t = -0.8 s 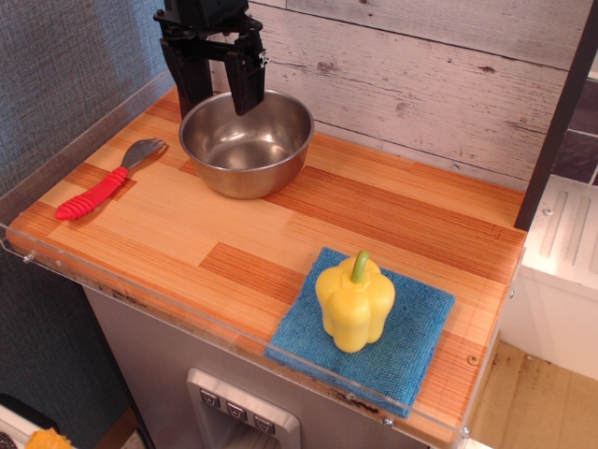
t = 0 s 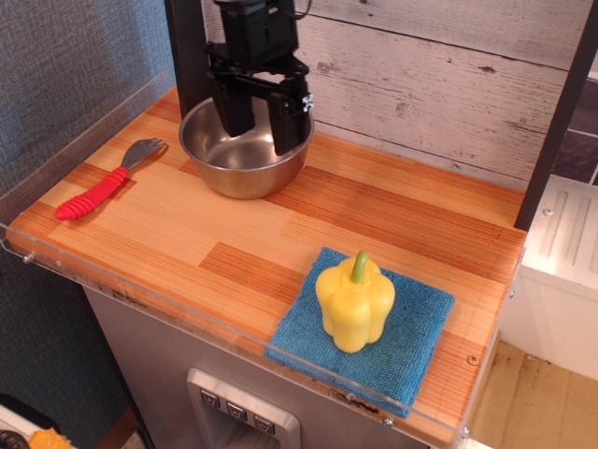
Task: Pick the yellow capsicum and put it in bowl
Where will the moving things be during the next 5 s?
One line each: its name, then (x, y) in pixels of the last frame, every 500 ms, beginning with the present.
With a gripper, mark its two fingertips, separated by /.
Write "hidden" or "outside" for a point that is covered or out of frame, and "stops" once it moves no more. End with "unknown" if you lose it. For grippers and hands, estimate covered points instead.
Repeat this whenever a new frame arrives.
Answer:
yellow capsicum: (355, 304) (355, 304) (355, 304) (360, 306) (369, 309) (372, 307) (366, 305) stops
black robot gripper: (239, 132)/(290, 150) (311, 162)/(358, 192) (361, 188)/(408, 231) (344, 240)/(390, 288) (347, 276)/(388, 317) (353, 272)/(389, 305) (338, 217)/(355, 223) (352, 217)/(373, 228) (359, 217)/(393, 246) (359, 228)/(402, 276) (361, 248)/(391, 278)

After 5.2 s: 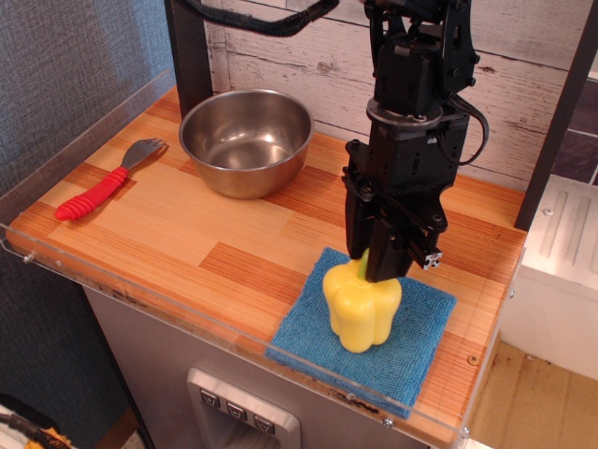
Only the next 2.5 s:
yellow capsicum: (362, 304) (354, 302) (343, 273) (297, 154) (269, 153) (247, 152)
black robot gripper: (363, 256)/(386, 277) (363, 257)/(379, 271) (350, 225)/(366, 237) (295, 104)/(313, 113) (264, 107)/(288, 112) (240, 109)/(267, 111)

